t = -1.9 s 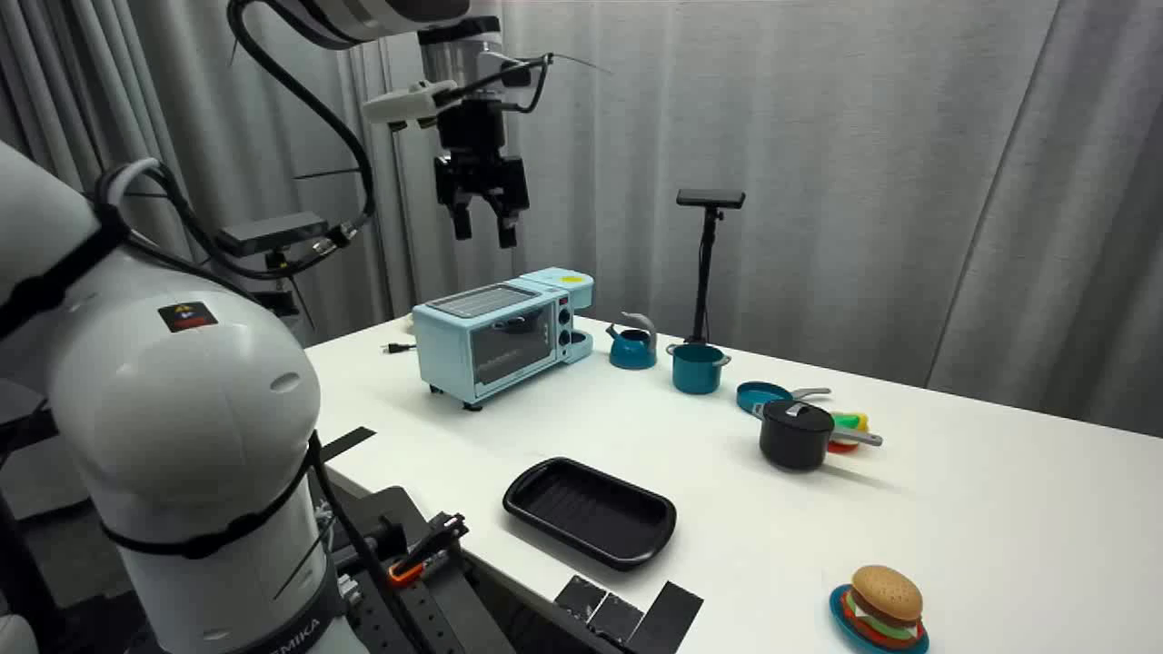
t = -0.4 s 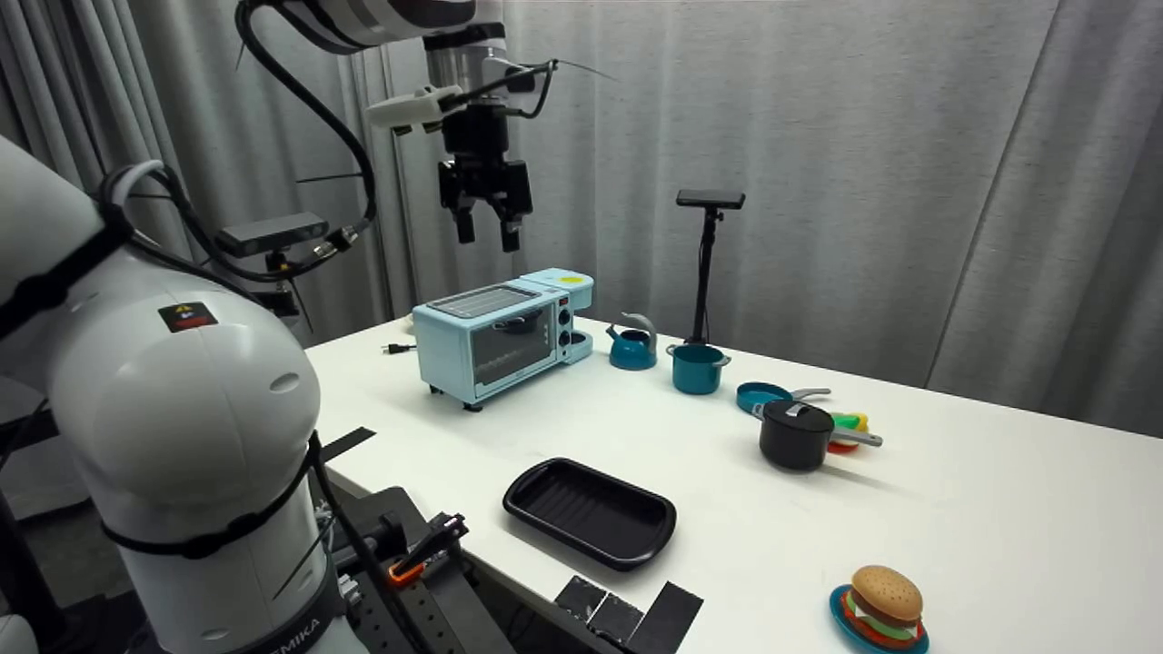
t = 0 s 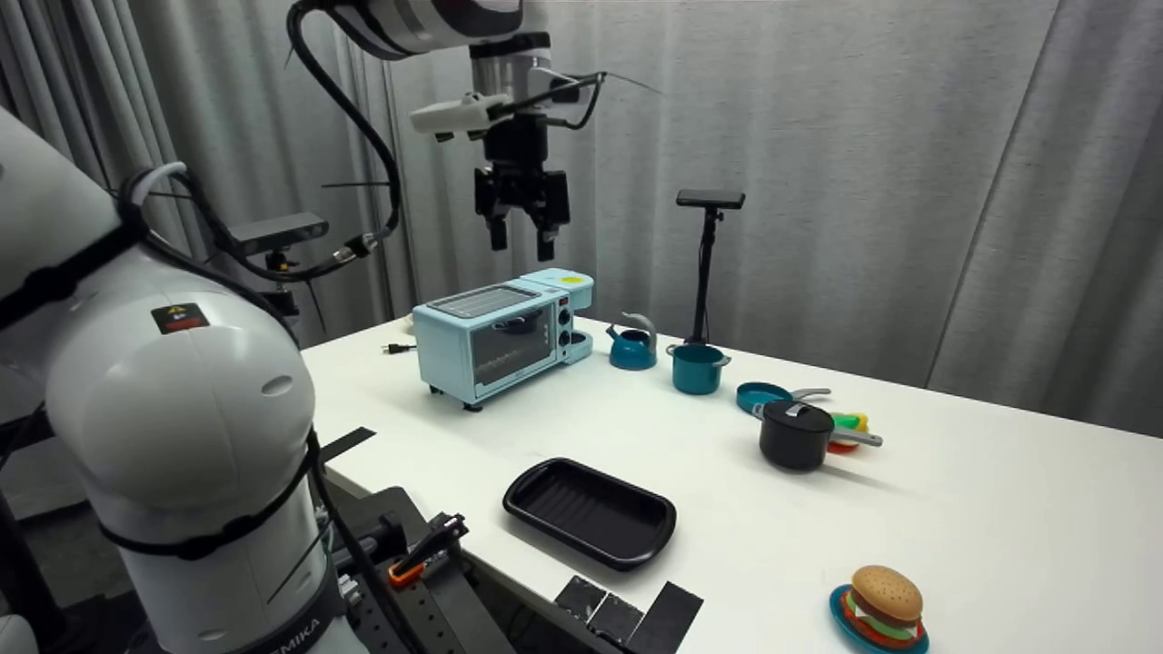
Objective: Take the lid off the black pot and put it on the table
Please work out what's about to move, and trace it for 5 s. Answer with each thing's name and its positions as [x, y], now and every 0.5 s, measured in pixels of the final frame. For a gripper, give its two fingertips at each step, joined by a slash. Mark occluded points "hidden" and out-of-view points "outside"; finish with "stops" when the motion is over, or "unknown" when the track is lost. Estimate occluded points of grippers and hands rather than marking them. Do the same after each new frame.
gripper: [547, 259]/[504, 250] [622, 257]/[571, 246] [682, 265]/[626, 252] [702, 285]/[648, 272] [701, 287]/[647, 274] [702, 298]/[650, 283] [742, 315]/[690, 299] [781, 345]/[731, 327] [803, 364]/[755, 346] [811, 384]/[764, 365] [806, 404]/[762, 384]

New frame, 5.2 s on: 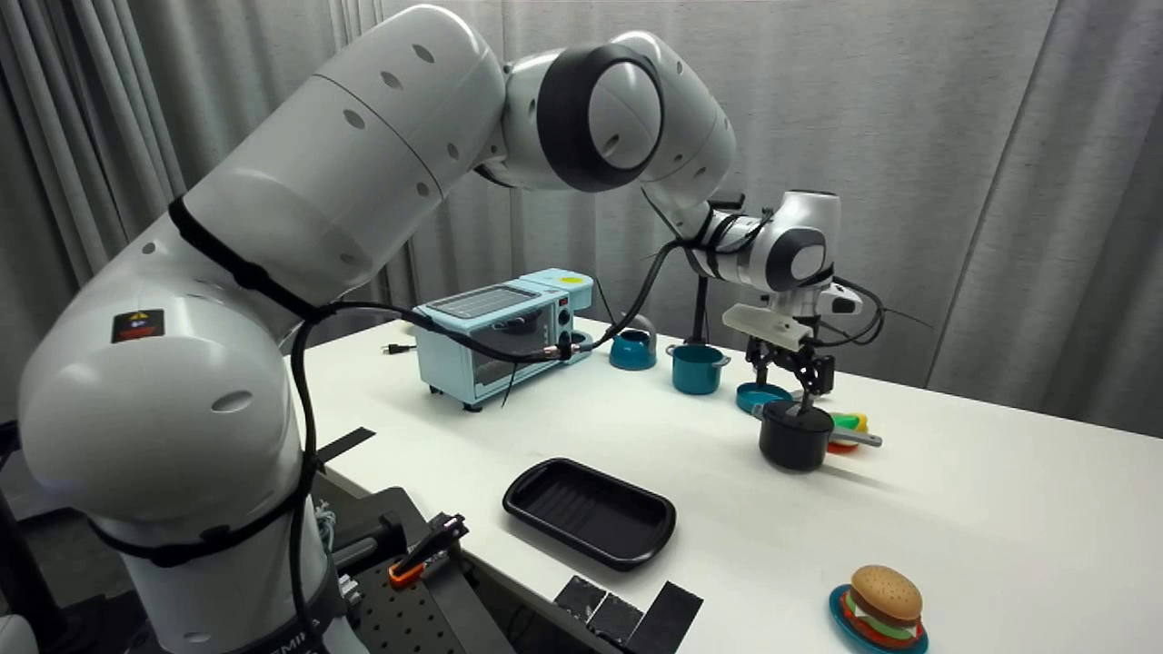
glass pot lid: [796, 414] [796, 414] [800, 408] [805, 399] [800, 369] [776, 371] [758, 409] [739, 447] [729, 480] [727, 495] [727, 498]
gripper: [805, 409]/[763, 389] [804, 415]/[773, 399] [804, 410]/[797, 406] [813, 396]/[807, 393] [809, 361]/[802, 358] [784, 366]/[778, 363] [757, 403]/[750, 400] [743, 444]/[737, 439] [737, 477]/[731, 472] [738, 491]/[724, 481] [756, 479]/[720, 455]

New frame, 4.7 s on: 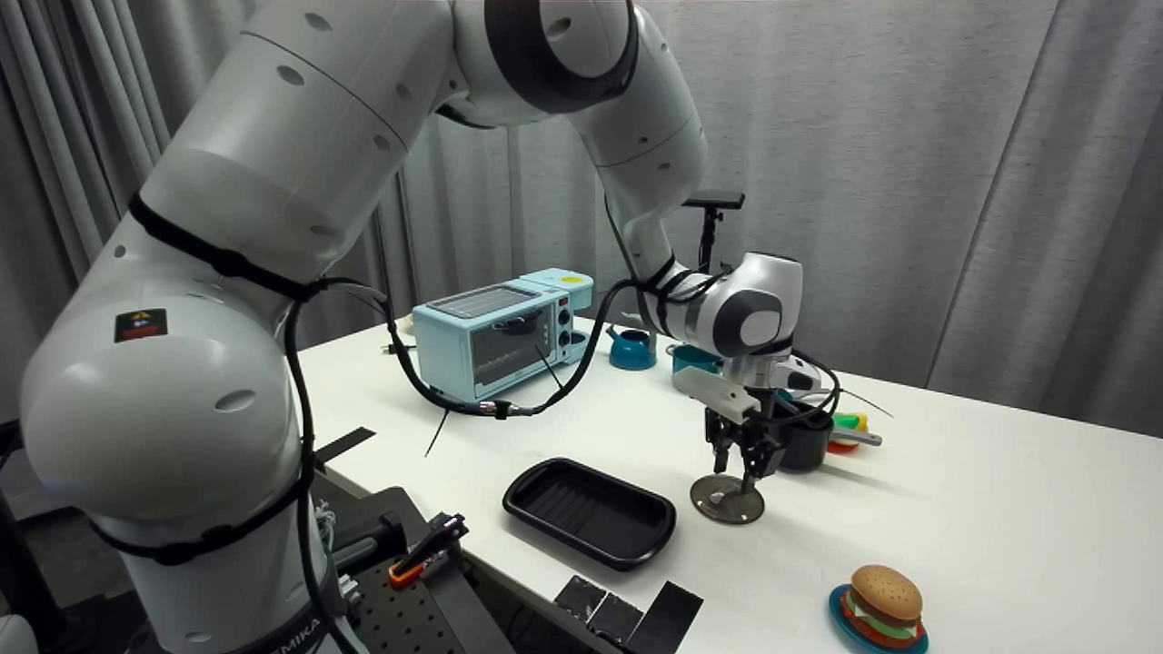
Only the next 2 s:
gripper: [745, 491]/[720, 473] [762, 462]/[721, 435] [773, 421]/[729, 396] [783, 394]/[736, 372] [781, 394]/[735, 371]

